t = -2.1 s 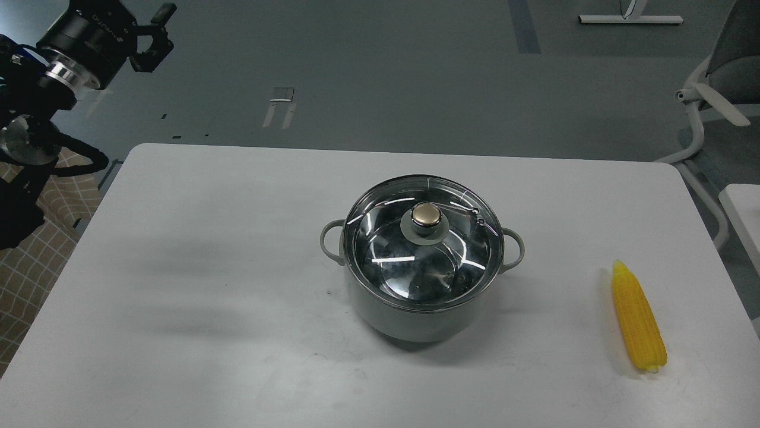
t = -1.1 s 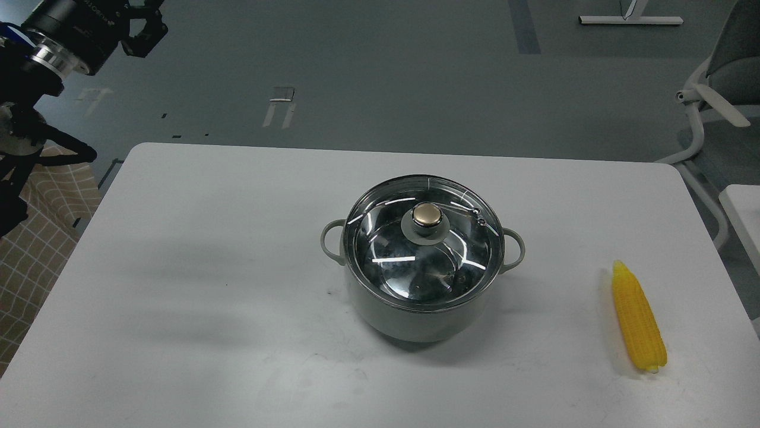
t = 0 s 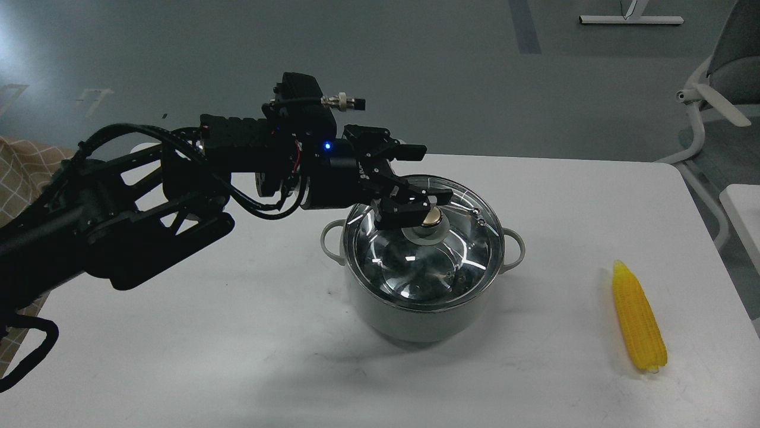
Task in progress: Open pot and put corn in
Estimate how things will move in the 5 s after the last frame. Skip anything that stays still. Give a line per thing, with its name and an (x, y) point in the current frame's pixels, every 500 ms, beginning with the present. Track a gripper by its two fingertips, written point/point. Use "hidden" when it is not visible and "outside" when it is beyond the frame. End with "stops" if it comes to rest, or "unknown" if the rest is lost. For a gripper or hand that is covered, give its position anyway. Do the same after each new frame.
glass pot lid with knob: (423, 243) (423, 243) (423, 243) (424, 241) (420, 216) (308, 172) (189, 226) (173, 256) (174, 277) (180, 281) (179, 282)
robot's left gripper: (452, 196)/(428, 157) (449, 215)/(429, 179) (448, 227)/(429, 196) (446, 221)/(435, 202) (464, 196)/(454, 178) (317, 137)/(305, 120) (208, 198)/(195, 187) (183, 234)/(169, 226) (188, 251)/(167, 240) (187, 251)/(157, 237) (163, 30)/(139, 43)

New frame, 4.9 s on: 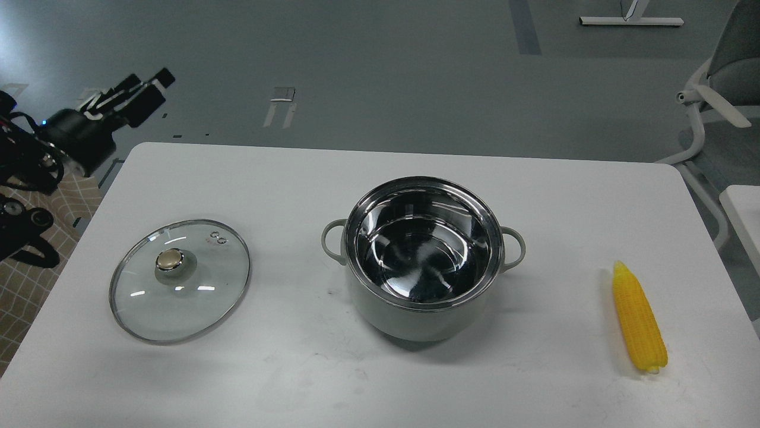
yellow corn cob: (639, 319) (639, 319) (639, 319) (639, 319) (639, 319) (646, 301) (649, 163) (454, 192) (423, 219) (415, 234) (417, 258)
robot's left gripper: (165, 58)/(138, 67) outside outside outside outside outside outside outside outside outside outside
robot's right gripper: outside (728, 85)/outside (651, 227)/(699, 227) (633, 284)/(681, 284) (613, 300)/(649, 301) (630, 306)/(630, 306) (656, 164)/(656, 164) (437, 175)/(437, 175) (406, 217)/(413, 214) (391, 229)/(427, 213) (395, 207)/(435, 192)

